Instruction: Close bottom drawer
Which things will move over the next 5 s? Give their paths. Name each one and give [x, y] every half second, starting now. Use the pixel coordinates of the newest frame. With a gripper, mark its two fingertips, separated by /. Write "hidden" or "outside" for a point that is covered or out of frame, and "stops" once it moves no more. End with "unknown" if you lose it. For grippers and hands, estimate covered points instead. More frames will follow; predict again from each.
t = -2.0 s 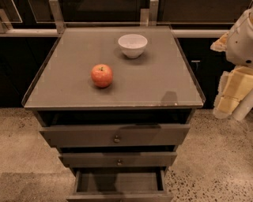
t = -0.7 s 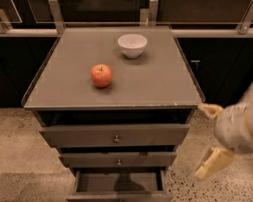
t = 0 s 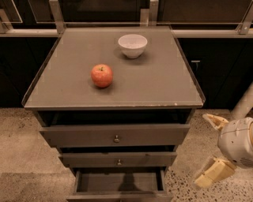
robot gripper: [204, 116]/[195, 185] [203, 129]/[189, 187] [202, 141]/[184, 189] [200, 151]/[180, 191] [200, 158]/[178, 191] [198, 165]/[177, 190] [193, 172]/[175, 189] [185, 177]/[180, 184] [180, 180]/[179, 183] [175, 182]/[174, 185] [166, 186]/[165, 188]

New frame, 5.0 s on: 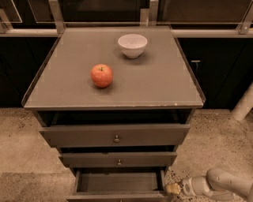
grey wooden drawer with knob: [120, 185] [120, 185] [120, 185] [120, 185] [120, 185] [120, 184] [119, 182] [119, 180] [119, 179] [119, 178] [119, 176]
robot gripper: [166, 186]/[165, 188] [167, 188]/[166, 191] [169, 194]/[167, 197] [171, 198]/[169, 200] [166, 198]/[165, 200] [164, 196]/[163, 198] [162, 193]/[161, 196] [160, 190]/[159, 192] [157, 188]/[156, 190] [153, 185]/[152, 187] [148, 182]/[147, 184]

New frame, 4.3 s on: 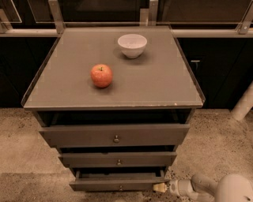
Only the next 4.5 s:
robot gripper: [154, 185]/[153, 188] [150, 183]/[149, 185] [146, 180]/[144, 182] [143, 179]/[142, 181] [143, 179]/[142, 182] [143, 180]/[142, 182] [143, 180]/[142, 182] [143, 179]/[143, 182] [147, 178]/[138, 185] [155, 181]/[145, 188]

